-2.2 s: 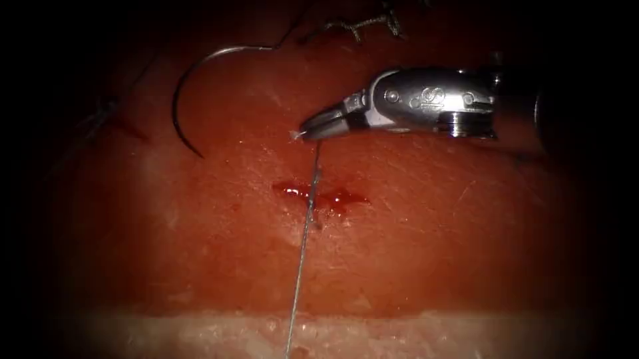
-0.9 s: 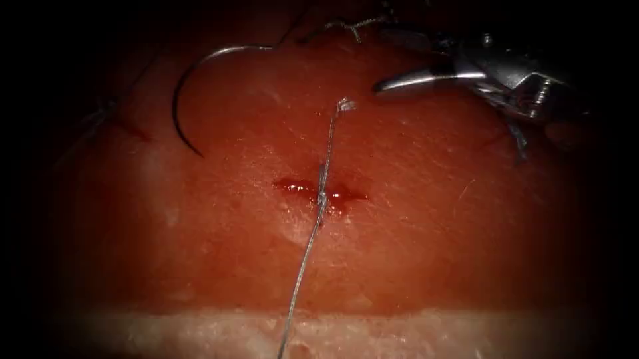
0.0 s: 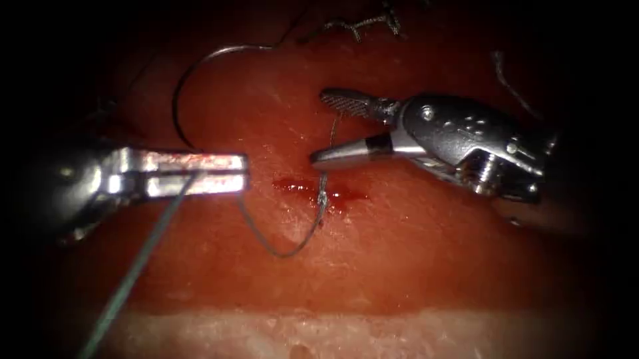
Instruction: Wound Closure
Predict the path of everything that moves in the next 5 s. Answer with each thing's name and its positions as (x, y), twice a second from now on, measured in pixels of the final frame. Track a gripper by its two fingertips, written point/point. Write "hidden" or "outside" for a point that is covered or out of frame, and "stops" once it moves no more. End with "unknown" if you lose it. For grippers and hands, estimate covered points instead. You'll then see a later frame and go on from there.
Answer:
gray-green suture thread: (240, 214) (233, 170) (275, 145) (286, 168) (298, 191) (300, 205) (289, 208) (280, 211) (283, 219) (288, 224) (293, 225)
left gripper: (248, 163)/(248, 182) (294, 103)/(292, 121) (366, 42)/(368, 61) (352, 61)/(354, 77) (338, 80)/(339, 93) (326, 105)/(327, 116) (317, 137)/(318, 149) (311, 166)/(311, 179) (315, 179)/(314, 192) (320, 188)/(319, 201) (321, 189)/(319, 202)
right gripper: (321, 95)/(310, 160) (287, 112)/(271, 175) (264, 129)/(242, 191) (264, 135)/(245, 200) (265, 141)/(248, 209) (276, 136)/(258, 201) (302, 116)/(278, 169) (323, 105)/(296, 144) (328, 125)/(303, 151) (340, 133)/(316, 153) (338, 134)/(306, 150)

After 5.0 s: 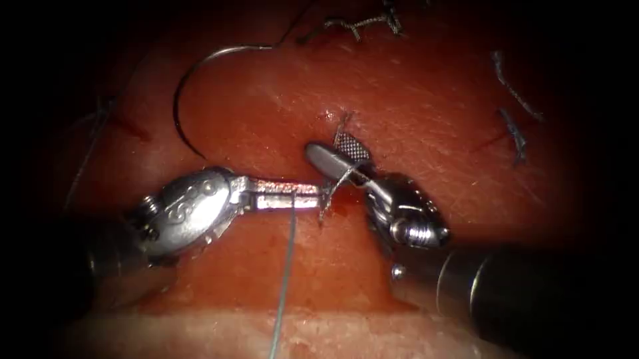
gray-green suture thread: (293, 225) (286, 223) (280, 221) (270, 216) (251, 197) (264, 178) (338, 166) (348, 174) (358, 183) (368, 190) (378, 198)
short frayed suture tail: (335, 137) (333, 139) (330, 142) (328, 145) (327, 148) (321, 170) (318, 197) (314, 210) (311, 223) (308, 232) (308, 237)
left gripper: (321, 189)/(319, 202) (316, 187)/(315, 200) (311, 185)/(310, 198) (303, 178)/(302, 191) (282, 142)/(282, 154) (276, 63)/(276, 75) (302, 1)/(303, 12) outside outside outside outside
right gripper: (338, 134)/(306, 150) (330, 133)/(307, 145) (322, 131)/(308, 141) (316, 130)/(309, 138) (314, 134)/(307, 142) (308, 157)/(302, 167) (310, 184)/(304, 193) (302, 204)/(297, 212) (293, 224)/(291, 231) (287, 239)/(285, 245) (283, 246)/(280, 252)

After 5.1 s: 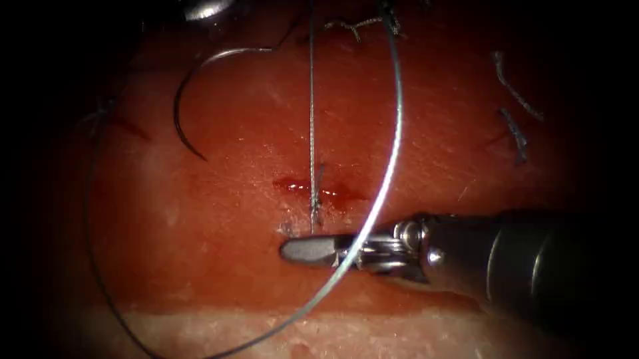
gray-green suture thread: (380, 199) (389, 204) (392, 206) (379, 190) (307, 172) (240, 165) (230, 164) (232, 164) (235, 164) (225, 164) (155, 185)
short frayed suture tail: (308, 238) (308, 251) (314, 254) (317, 262) (315, 267) (309, 267) stops
right gripper: (283, 247)/(280, 253) (280, 260)/(278, 266) (286, 271)/(284, 277) (308, 290)/(311, 323) (328, 248)/(331, 294) (323, 168)/(310, 210) (294, 143)/(274, 184) (277, 141)/(261, 173) (265, 141)/(255, 161) (261, 139)/(255, 152) (295, 126)/(287, 149)

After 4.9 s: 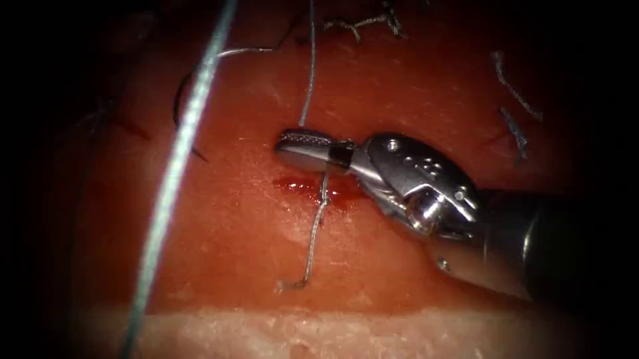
gray-green suture thread: (177, 164) (70, 269) (249, 265) (428, 260) (465, 263) (466, 268) (466, 273) (466, 278) stops
short frayed suture tail: (308, 267) (308, 267) (308, 267) (308, 267) (308, 267) (308, 267) (299, 250) (289, 230) (292, 211) (293, 203) (291, 202)
left gripper: outside outside outside (245, 74)/(235, 181) (264, 147)/(259, 232) (288, 238)/(290, 296) (286, 236)/(289, 274) (278, 210)/(279, 230) (288, 196)/(287, 208) (294, 195)/(292, 204) (297, 195)/(296, 205)
right gripper: (281, 135)/(276, 149) (353, 94)/(334, 149) (390, 100)/(374, 160) (427, 106)/(414, 172) (422, 132)/(411, 201) (407, 164)/(397, 235) (372, 177)/(361, 248) (331, 185)/(319, 256) (285, 178)/(274, 244) (254, 171)/(242, 234) (244, 168)/(229, 227)

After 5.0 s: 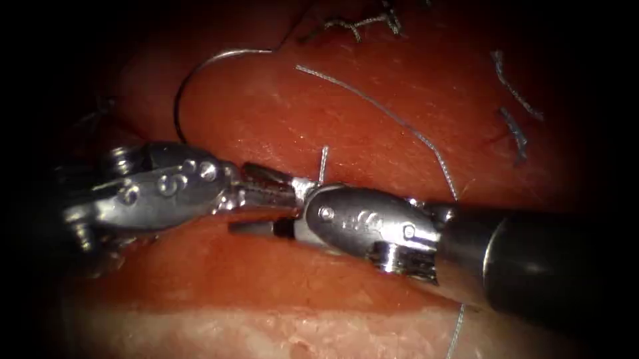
gray-green suture thread: (465, 279) (466, 279) (466, 279) (466, 279) (466, 279) (466, 279) (466, 279) (467, 279) (469, 279) (471, 279) (487, 279)
short frayed suture tail: (291, 202) (289, 202) (280, 192) (271, 182) (265, 175) (266, 176) (244, 149) (215, 113) hidden hidden hidden
left gripper: (297, 195)/(296, 205) (297, 197)/(296, 208) (283, 183)/(283, 195) (270, 169)/(270, 182) (260, 158)/(260, 172) (260, 159)/(260, 172) (230, 127)/(230, 139) (191, 81)/(190, 93) outside outside outside
right gripper: (244, 168)/(229, 227) (246, 187)/(243, 199) (242, 176)/(232, 207) (239, 165)/(220, 215) (234, 163)/(214, 215) (230, 177)/(224, 195) (235, 174)/(232, 193) (271, 166)/(265, 191) (348, 131)/(334, 176) (426, 96)/(404, 161) (450, 90)/(426, 164)

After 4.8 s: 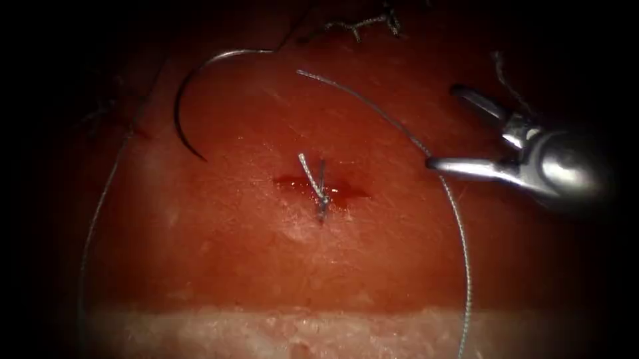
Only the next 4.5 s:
gray-green suture thread: (469, 279) (514, 279) (518, 279) (516, 279) (516, 279) (515, 279) (509, 279) (503, 279) stops
short frayed suture tail: hidden (172, 69) hidden (231, 179) (245, 198) (258, 224) (255, 260) (252, 297) stops
left gripper: outside outside outside (187, 145)/(190, 164) (205, 117)/(212, 187) (212, 100)/(220, 220) (157, 153)/(148, 263) (103, 205)/(76, 305) (199, 155)/(185, 272) (233, 118)/(230, 232)
right gripper: (450, 90)/(426, 163) (449, 91)/(425, 165) (451, 93)/(425, 166) (440, 96)/(415, 170) (433, 118)/(413, 195) (429, 139)/(414, 221) (427, 141)/(411, 224) (424, 144)/(408, 226) (421, 146)/(405, 229) (425, 146)/(409, 225)

